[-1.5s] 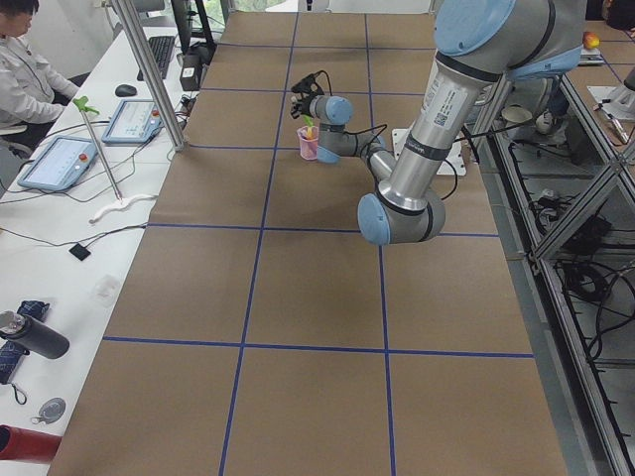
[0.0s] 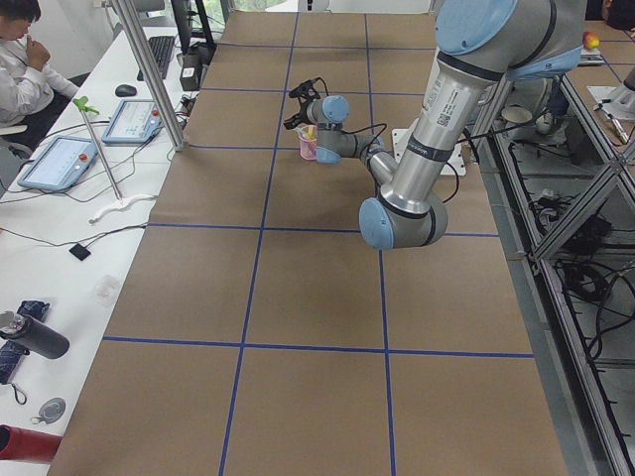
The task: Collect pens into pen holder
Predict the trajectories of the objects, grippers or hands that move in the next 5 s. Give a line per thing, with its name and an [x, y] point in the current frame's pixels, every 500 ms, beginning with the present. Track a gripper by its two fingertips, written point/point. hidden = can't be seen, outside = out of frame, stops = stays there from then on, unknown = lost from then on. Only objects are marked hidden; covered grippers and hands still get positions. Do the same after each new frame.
robot's left gripper: [285, 126]/[303, 114] [271, 143]/[288, 130] [250, 189]/[270, 174] [239, 273]/[261, 251] [257, 331]/[274, 300] [269, 340]/[283, 308] [274, 347]/[286, 312] [275, 347]/[287, 312] [274, 345]/[286, 311] [278, 348]/[290, 313] [280, 350]/[292, 315]

